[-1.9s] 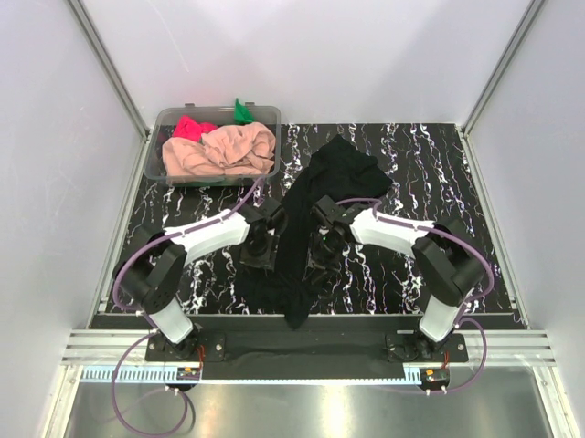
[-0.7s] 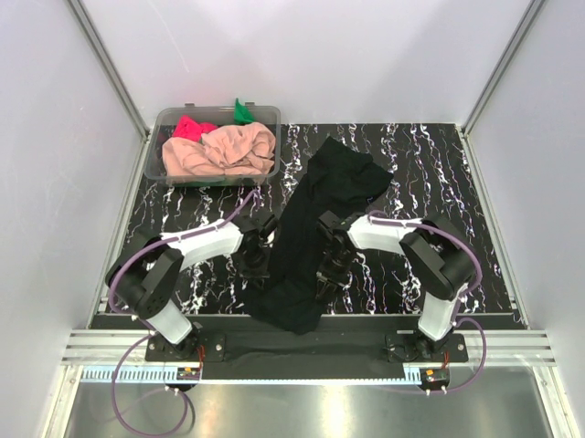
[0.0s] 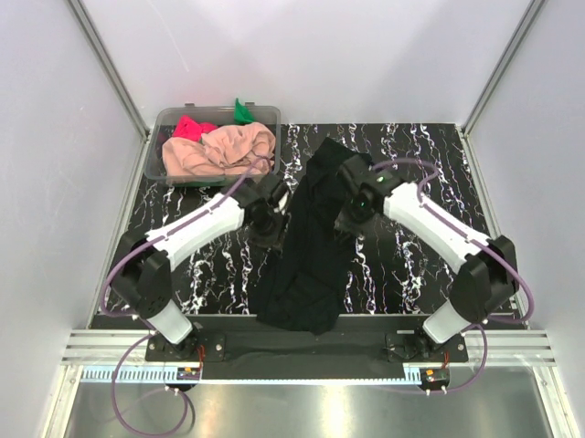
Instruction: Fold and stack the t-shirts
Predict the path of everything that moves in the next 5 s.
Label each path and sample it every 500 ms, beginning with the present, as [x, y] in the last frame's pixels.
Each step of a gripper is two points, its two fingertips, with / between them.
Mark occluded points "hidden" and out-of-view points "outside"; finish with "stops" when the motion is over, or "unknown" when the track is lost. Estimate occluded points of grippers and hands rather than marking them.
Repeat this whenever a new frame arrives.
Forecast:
robot's left gripper: [267, 251]/[280, 254] [286, 182]/[299, 180] [317, 160]/[329, 153] [320, 171]/[331, 164] [319, 176]/[330, 169] [314, 179]/[325, 173] [310, 185]/[322, 180] [304, 187]/[316, 182] [294, 184]/[308, 179] [276, 226]/[292, 224] [259, 261]/[276, 261]
robot's right gripper: [338, 237]/[341, 239] [366, 185]/[368, 186] [363, 165]/[365, 167] [363, 174]/[365, 176] [367, 181]/[370, 183] [369, 182]/[369, 182] [365, 168]/[365, 168] [344, 168]/[344, 168] [349, 164]/[352, 167] [338, 186]/[342, 188] [330, 258]/[334, 260]

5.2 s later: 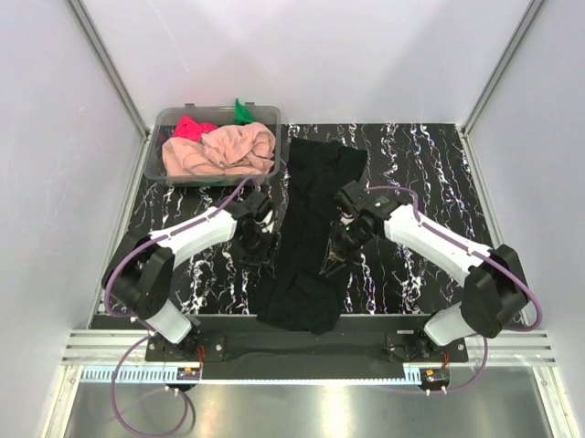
robot's left gripper: [257, 273]/[274, 274] [253, 287]/[270, 289] [254, 291]/[272, 293] [257, 297]/[266, 299] [274, 299]/[274, 300] [279, 305]/[279, 305] [272, 294]/[286, 297] [251, 228]/[271, 228] [292, 179]/[307, 178] [301, 168]/[312, 162] [308, 165]/[318, 158]
robot's right gripper: [322, 272]/[326, 273] [314, 303]/[319, 305] [318, 312]/[323, 313] [325, 317]/[325, 317] [342, 320]/[342, 320] [356, 309]/[356, 309] [355, 295]/[360, 296] [365, 224]/[373, 226] [354, 165]/[361, 168] [340, 165]/[346, 168] [345, 158]/[351, 162]

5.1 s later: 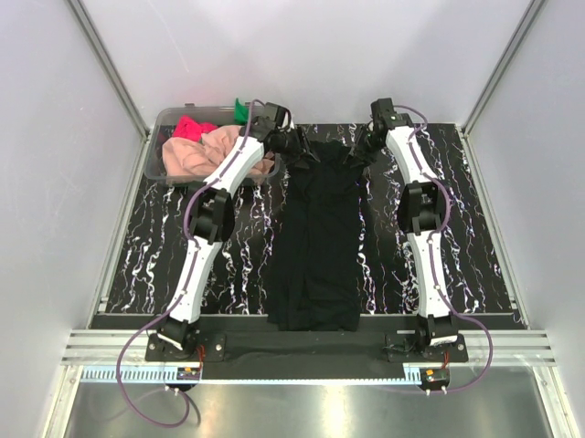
robot's left gripper: [308, 166]/[318, 160] [305, 176]/[315, 170] [300, 180]/[310, 175] [297, 187]/[308, 183] [285, 209]/[299, 205] [261, 263]/[278, 264] [266, 294]/[284, 298] [261, 297]/[279, 300] [259, 296]/[277, 299] [255, 300]/[274, 303] [253, 301]/[272, 303]
robot's right gripper: [345, 163]/[351, 167] [348, 168]/[348, 168] [348, 166]/[348, 166] [351, 158]/[352, 159] [351, 163]/[354, 167] [333, 243]/[341, 247] [322, 321]/[333, 322] [313, 327]/[326, 329] [306, 319]/[321, 320] [311, 315]/[325, 316] [312, 316]/[324, 316]

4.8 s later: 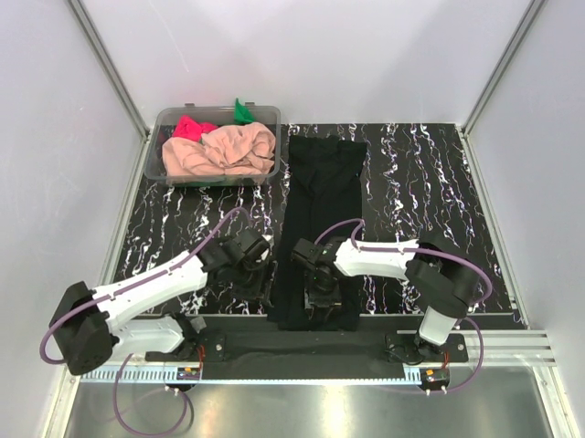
robot's left gripper: [254, 300]/[273, 303] [252, 302]/[271, 304] [252, 302]/[270, 305] [251, 302]/[270, 305] [251, 303]/[270, 305] [252, 303]/[271, 305] [262, 293]/[281, 296] [259, 284]/[279, 287] [250, 299]/[269, 301] [256, 306]/[275, 307] [261, 312]/[279, 308]
robot's right gripper: [311, 316]/[325, 316] [313, 317]/[324, 317] [313, 317]/[324, 317] [314, 317]/[324, 317] [318, 316]/[320, 316] [317, 312]/[317, 312] [317, 322]/[317, 322] [308, 331]/[320, 331] [322, 318]/[334, 320] [340, 324]/[354, 327] [354, 324]/[367, 330]

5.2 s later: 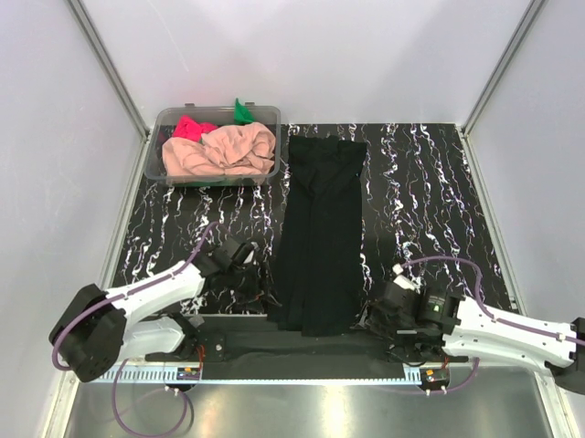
robot's left gripper: [263, 309]/[280, 302] [265, 316]/[281, 308] [264, 320]/[280, 314] [266, 323]/[282, 318] [267, 325]/[283, 320] [272, 317]/[287, 313] [271, 319]/[286, 315] [271, 319]/[287, 315] [273, 319]/[288, 314] stops
robot's right gripper: [352, 325]/[364, 332] [350, 323]/[361, 331] [349, 325]/[360, 333] [339, 318]/[350, 326] [342, 318]/[354, 325] [350, 321]/[363, 327] [348, 314]/[361, 320] [340, 314]/[353, 320] [340, 314]/[352, 320] [335, 319]/[348, 324] [326, 318]/[337, 323]

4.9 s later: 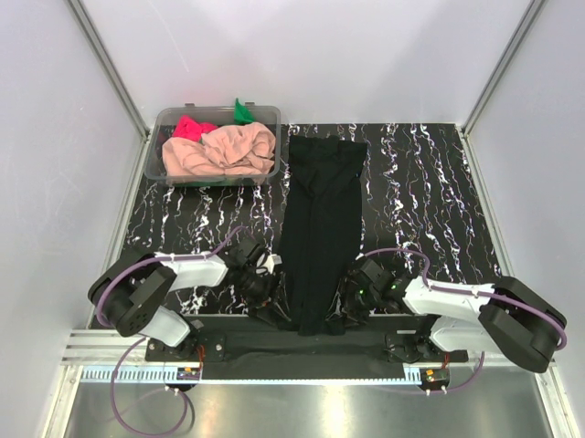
black t-shirt: [321, 235] [321, 235] [321, 235] [321, 232] [322, 227] [323, 218] [323, 209] [324, 201] [324, 196] stops
robot's left gripper: [275, 322]/[291, 317] [280, 319]/[282, 318] [280, 314]/[280, 314] [282, 302]/[282, 302] [281, 285]/[281, 285] [278, 272]/[278, 272] [288, 251]/[288, 251] [295, 232]/[295, 232] [297, 218]/[297, 218] [300, 213]/[300, 213] [297, 210]/[306, 206]
robot's right gripper: [326, 318]/[338, 324] [336, 317]/[336, 317] [340, 318]/[340, 318] [338, 308]/[338, 308] [339, 299]/[339, 299] [342, 279]/[342, 279] [346, 265]/[346, 265] [349, 246]/[349, 246] [349, 229]/[349, 229] [350, 224]/[350, 224] [347, 223]/[354, 227]

